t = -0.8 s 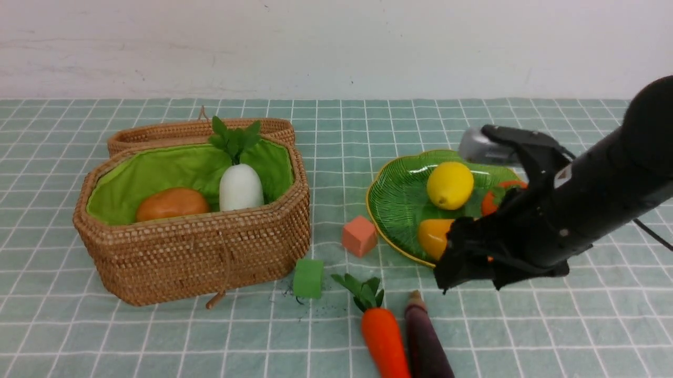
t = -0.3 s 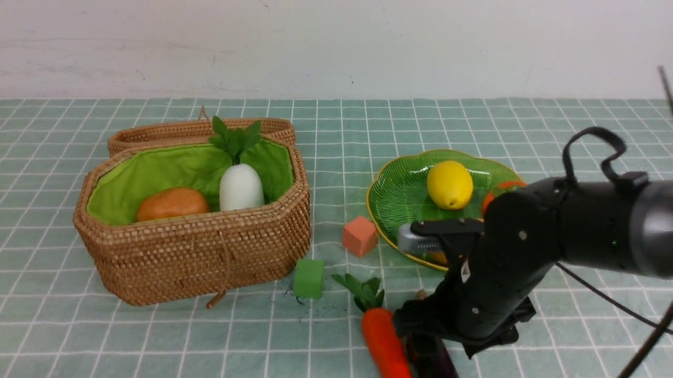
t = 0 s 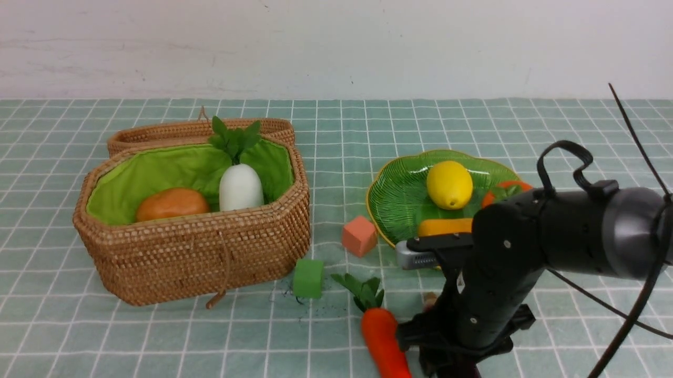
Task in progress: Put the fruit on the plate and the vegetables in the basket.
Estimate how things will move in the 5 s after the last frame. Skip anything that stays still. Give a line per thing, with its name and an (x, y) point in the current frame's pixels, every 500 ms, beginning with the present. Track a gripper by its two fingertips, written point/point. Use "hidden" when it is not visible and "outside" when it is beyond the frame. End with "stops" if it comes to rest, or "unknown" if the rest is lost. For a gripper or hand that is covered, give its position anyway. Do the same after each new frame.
purple eggplant: (426, 344) (460, 283) (343, 117) (251, 110) hidden hidden hidden hidden hidden hidden hidden
orange carrot with green leaves: (381, 332) (381, 332) (381, 332) (381, 332) (381, 332) (381, 332) (381, 332) (340, 252) (225, 78) (206, 141) (196, 180)
robot's right gripper: (421, 369)/(458, 360) (436, 310)/(468, 304) (316, 91)/(345, 88) (213, 127)/(240, 113) (189, 166)/(228, 137) (321, 274)/(358, 248) (358, 355)/(401, 340) (323, 251)/(348, 238) (184, 89)/(211, 73) (169, 141)/(211, 112) (347, 173)/(363, 153)

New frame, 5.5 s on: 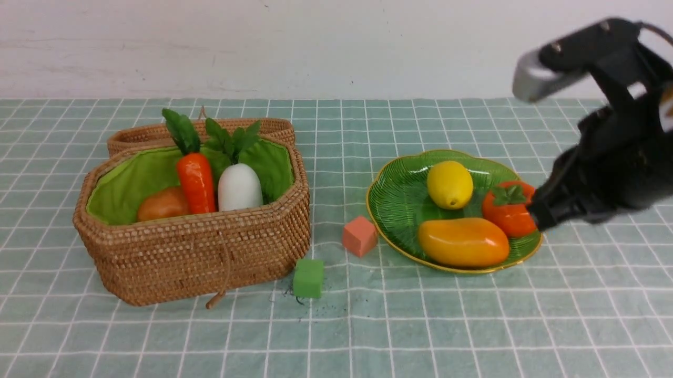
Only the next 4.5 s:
robot's right gripper: (539, 206)/(539, 206) (569, 317)/(570, 317) outside outside outside outside outside stops

